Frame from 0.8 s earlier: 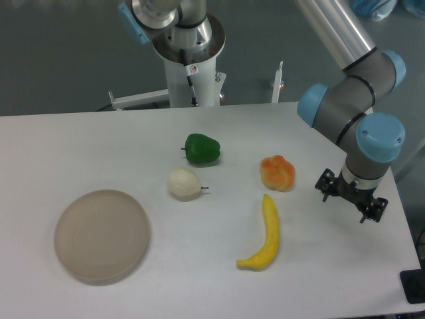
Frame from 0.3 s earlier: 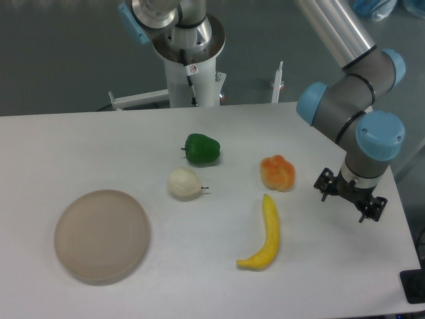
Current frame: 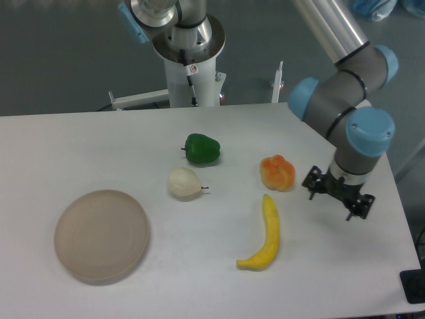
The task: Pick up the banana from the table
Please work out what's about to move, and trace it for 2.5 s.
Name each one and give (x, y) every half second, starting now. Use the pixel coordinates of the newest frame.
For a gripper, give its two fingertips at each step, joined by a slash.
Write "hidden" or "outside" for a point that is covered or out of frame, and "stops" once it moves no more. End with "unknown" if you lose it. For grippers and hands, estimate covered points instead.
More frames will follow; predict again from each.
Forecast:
yellow banana: (266, 239) (266, 239) (266, 239) (266, 239) (267, 237) (280, 227)
gripper: (350, 217)/(316, 198) (301, 227)/(267, 210) (289, 250)/(254, 238) (278, 254)/(256, 246) (274, 248)/(274, 248) (290, 238)/(290, 238)

